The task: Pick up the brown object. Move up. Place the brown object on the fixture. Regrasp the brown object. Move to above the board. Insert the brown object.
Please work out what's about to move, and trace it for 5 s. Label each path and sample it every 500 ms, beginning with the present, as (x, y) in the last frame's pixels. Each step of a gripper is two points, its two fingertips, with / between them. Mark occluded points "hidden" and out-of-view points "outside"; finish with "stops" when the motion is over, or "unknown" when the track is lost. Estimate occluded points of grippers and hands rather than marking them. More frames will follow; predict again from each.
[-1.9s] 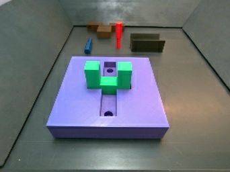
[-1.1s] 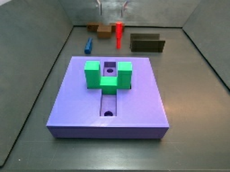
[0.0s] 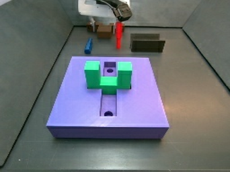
brown T-shaped block: (105, 29) (105, 29) (105, 29) (105, 29) (105, 28) (104, 28) (105, 22) (107, 15) (117, 12) (125, 11) (132, 12)
gripper: (113, 32)/(95, 30) (112, 35)/(94, 33) (112, 36)/(94, 33) (107, 35)/(99, 34) (108, 34)/(100, 33) (108, 34)/(100, 33) (108, 27)/(99, 26) (111, 20)/(102, 19) (120, 14)/(111, 14) (128, 12)/(119, 12) (136, 9)/(126, 9)

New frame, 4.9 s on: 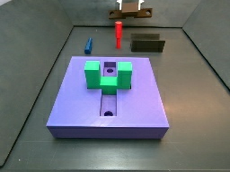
brown T-shaped block: (130, 11) (137, 12) (142, 16) (147, 19) (152, 23) (153, 29) (153, 33) (153, 35) (152, 36) stops
gripper: (134, 10)/(125, 10) (142, 7)/(131, 8) (147, 9)/(136, 10) (153, 11)/(142, 12) (158, 18)/(147, 19) (160, 25)/(149, 25) (160, 29)/(149, 30) (160, 31)/(149, 32) (167, 32)/(143, 32) (183, 11)/(156, 14) (188, 7)/(161, 7)

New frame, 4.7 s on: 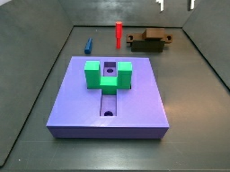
gripper: (190, 8)/(162, 10) (183, 8)/(156, 6) (174, 12)/(149, 10) (175, 10)/(150, 8) (174, 12)/(149, 7) (172, 13)/(147, 11) (166, 27)/(143, 24) (165, 30)/(142, 28) (166, 30)/(143, 30) (165, 32)/(141, 32) (163, 35)/(140, 35)

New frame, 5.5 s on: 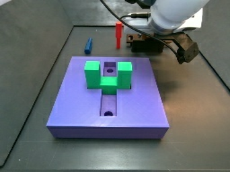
gripper: (162, 36)/(140, 36) (157, 36)/(147, 36) (159, 34)/(148, 35) (158, 34)/(147, 34) (163, 8)/(151, 8) outside outside outside outside outside outside

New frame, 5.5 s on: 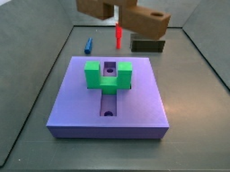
brown T-shaped block: (117, 4) (116, 27) (117, 44) (112, 55) (107, 54) (106, 47) (106, 49) (107, 54) (107, 60) (106, 67) (108, 71)
gripper: outside (122, 6)/(110, 1) (118, 28)/(114, 20) (111, 39)/(113, 30) (105, 39)/(107, 31) (104, 31)/(105, 23) (102, 33)/(103, 25) (105, 37)/(105, 29) (104, 45)/(105, 37) (104, 55)/(105, 46) (104, 59)/(105, 50)

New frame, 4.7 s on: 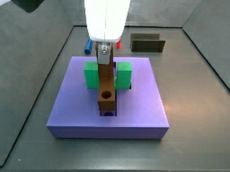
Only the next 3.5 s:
brown T-shaped block: (106, 70) (109, 72) (110, 75) (108, 76) (107, 77) (107, 78) (106, 81) (108, 82)
gripper: (103, 57)/(104, 48) (107, 60)/(107, 51) (108, 63)/(108, 54) (103, 64)/(104, 55) (99, 66)/(101, 56) (99, 67)/(101, 57) (99, 70)/(100, 60) (102, 72)/(103, 62)

